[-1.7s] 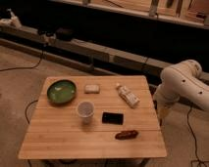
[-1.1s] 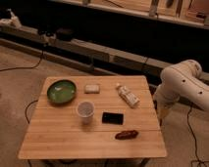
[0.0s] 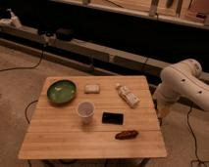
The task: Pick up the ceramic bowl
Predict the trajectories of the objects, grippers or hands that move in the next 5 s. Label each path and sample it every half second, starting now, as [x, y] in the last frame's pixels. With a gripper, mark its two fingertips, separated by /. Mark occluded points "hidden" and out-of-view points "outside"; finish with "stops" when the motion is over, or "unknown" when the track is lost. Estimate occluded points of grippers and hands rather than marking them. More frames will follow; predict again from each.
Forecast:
robot's right gripper: [160, 117]/[155, 98] [156, 104]/[144, 87] [151, 92]/[139, 76] [143, 92]/[131, 77] [131, 95]/[119, 83] [128, 86]/[114, 77] [115, 80]/[103, 71] [108, 82]/[96, 74] [97, 79]/[86, 72] [97, 79]/[85, 72] [97, 81]/[86, 74]

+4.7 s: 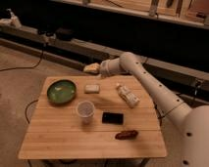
robot's right gripper: [97, 79]/[86, 72] [97, 82]/[85, 75] [91, 84]/[78, 77] [89, 86]/[76, 80] [88, 88]/[75, 83] [86, 89]/[73, 85] [85, 89]/[71, 86] [83, 87]/[70, 85] [83, 84]/[69, 82] [80, 86]/[67, 84] [77, 89]/[63, 89]

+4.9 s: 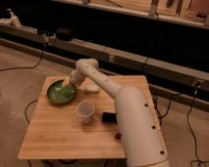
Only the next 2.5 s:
green ceramic bowl: [62, 92] [61, 92] [58, 93] [56, 93] [52, 88] [53, 83]
robot's right gripper: [77, 88]/[63, 88] [77, 91]/[64, 91] [73, 93]/[69, 93] [71, 91]/[70, 91] [68, 86]/[67, 86] [70, 82]/[69, 81]

